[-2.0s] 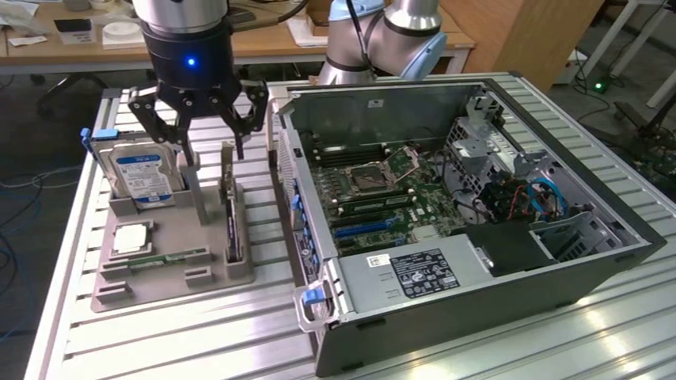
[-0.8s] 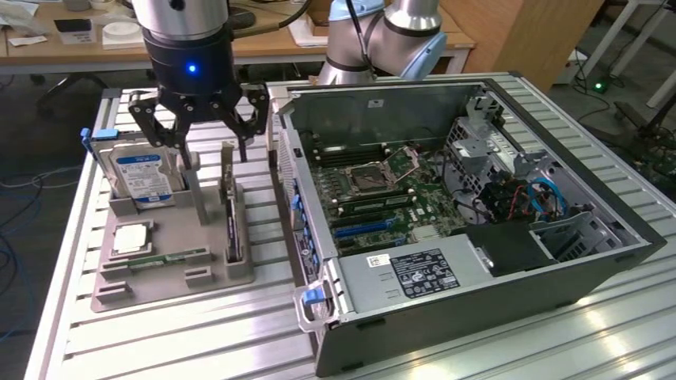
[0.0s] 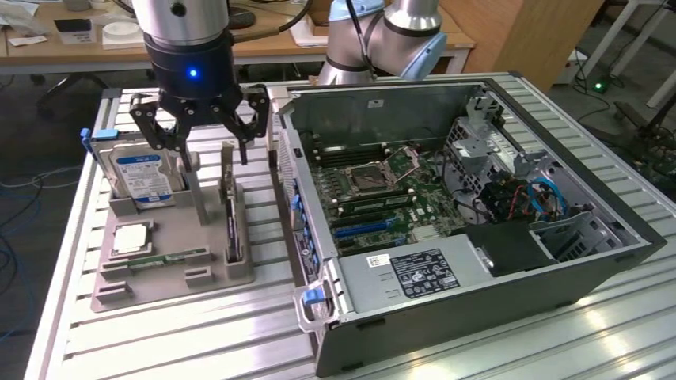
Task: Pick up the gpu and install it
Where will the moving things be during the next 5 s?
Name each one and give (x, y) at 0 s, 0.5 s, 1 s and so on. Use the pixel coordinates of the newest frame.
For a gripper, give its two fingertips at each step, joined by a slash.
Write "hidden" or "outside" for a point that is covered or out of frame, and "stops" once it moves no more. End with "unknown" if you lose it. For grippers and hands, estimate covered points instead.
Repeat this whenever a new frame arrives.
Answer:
gripper: (241, 161)/(191, 168) (242, 164)/(192, 170) (242, 166)/(193, 173) (242, 168)/(193, 175) (242, 169)/(194, 176) (243, 171)/(194, 178) (243, 173)/(195, 180) (243, 175)/(195, 182) stops

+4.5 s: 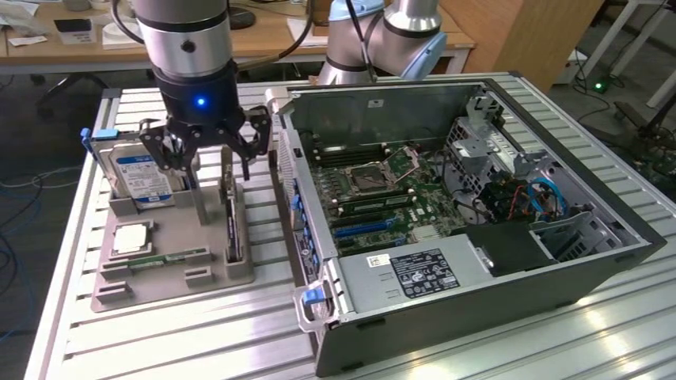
gripper: (244, 177)/(196, 185) (245, 179)/(198, 186) (246, 180)/(199, 187) (246, 182)/(199, 189) (247, 183)/(200, 191) (247, 185)/(201, 193) (247, 187)/(201, 194) (248, 189)/(202, 196) (248, 190)/(203, 198) stops

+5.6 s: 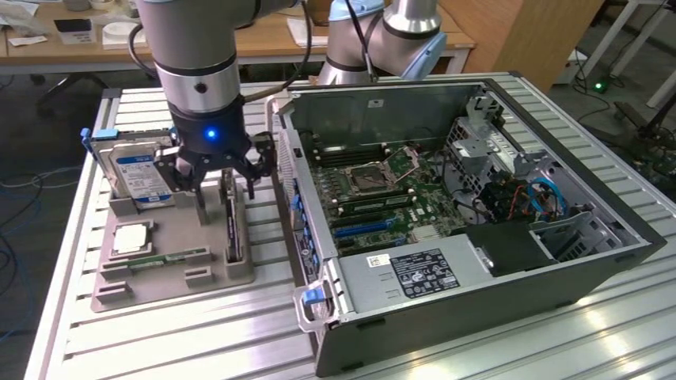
gripper: (249, 196)/(204, 204) (249, 197)/(205, 205) (249, 199)/(205, 207) (249, 201)/(206, 209) (250, 203)/(206, 210) (250, 205)/(207, 211) (250, 207)/(207, 214) (250, 209)/(208, 216) (251, 212)/(208, 219) (251, 215)/(209, 221) (251, 218)/(210, 224)

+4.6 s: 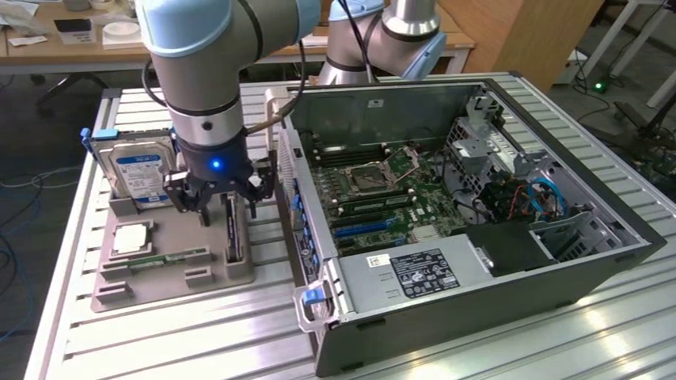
gripper: (251, 215)/(209, 222) (251, 218)/(210, 225) (251, 218)/(210, 225) (249, 219)/(213, 225) (243, 221)/(219, 225) (242, 222)/(221, 225) stops

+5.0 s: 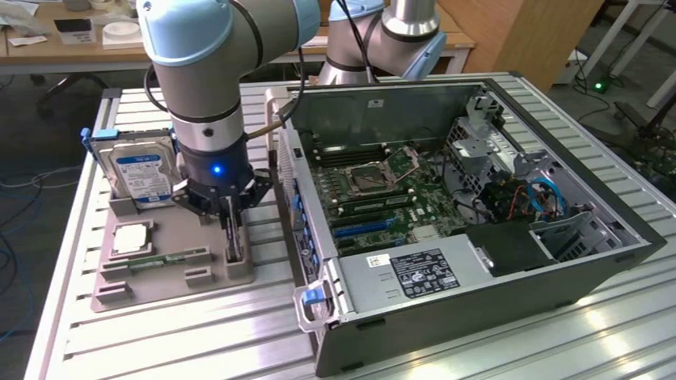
slim graphics card: (231, 213) (231, 213) (231, 212) (230, 209) (230, 206) (229, 204) (228, 200) (227, 197) (226, 195) stops
gripper: (237, 223)/(226, 225) (237, 223)/(226, 225) (237, 220)/(225, 222) (236, 218)/(225, 220) (236, 215)/(224, 217) (235, 212)/(223, 214) (235, 209)/(223, 210) (234, 205)/(222, 207) (234, 202)/(222, 204) stops

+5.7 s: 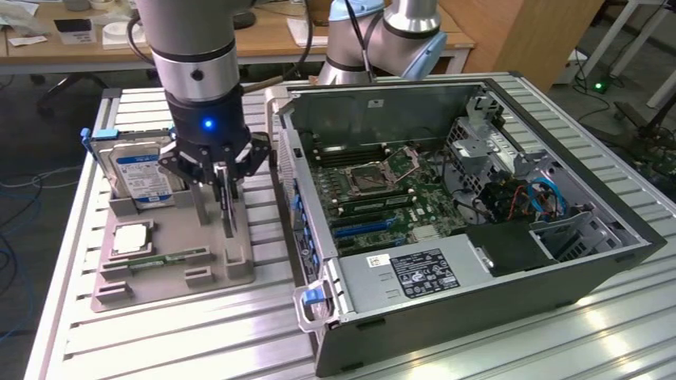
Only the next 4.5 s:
slim graphics card: (225, 187) (224, 185) (224, 183) (224, 182) (224, 181) (224, 181) (223, 180) (223, 177) stops

